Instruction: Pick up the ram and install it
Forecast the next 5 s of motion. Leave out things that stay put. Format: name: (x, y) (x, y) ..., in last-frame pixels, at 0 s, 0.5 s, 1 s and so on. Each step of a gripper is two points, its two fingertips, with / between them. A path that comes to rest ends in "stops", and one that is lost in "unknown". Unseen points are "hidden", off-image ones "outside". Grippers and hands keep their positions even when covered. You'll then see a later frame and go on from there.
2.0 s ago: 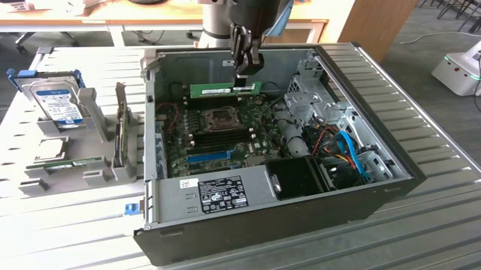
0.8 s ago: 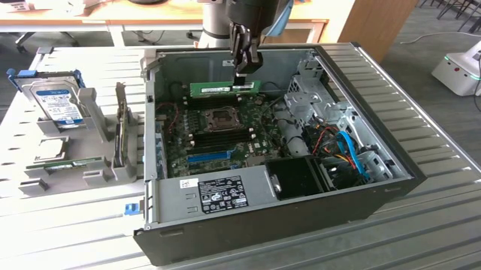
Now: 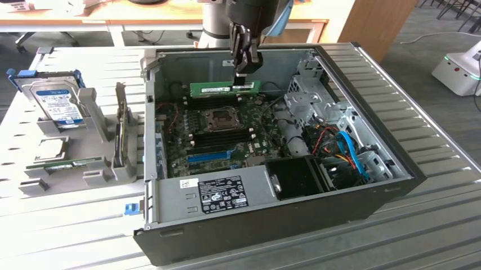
green RAM stick: (225, 89) (225, 91) (225, 93) (224, 97) (224, 100) (224, 103) (223, 106) (223, 109) (223, 112) (223, 115) (223, 117)
black robot gripper: (239, 86)/(239, 83) (239, 88)/(239, 85) (238, 91)/(238, 88) (238, 94)/(238, 91) (238, 98)/(238, 95) (237, 101)/(237, 98) (237, 104)/(237, 101) (236, 107)/(236, 104) (236, 110)/(236, 107) (235, 112)/(235, 109) (235, 115)/(235, 112)

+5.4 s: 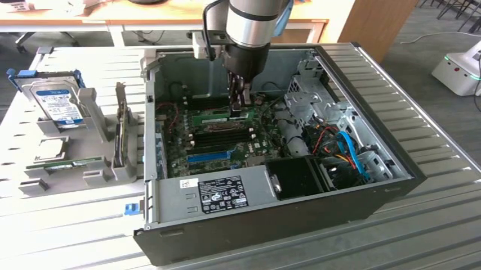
green RAM stick: (222, 119) (222, 121) (222, 123) (222, 125) (222, 127) (222, 129) stops
black robot gripper: (235, 117)/(235, 114) (235, 119)/(235, 116) (234, 121)/(234, 118) (234, 123)/(234, 120) (234, 125)/(234, 122) (234, 127)/(234, 124) stops

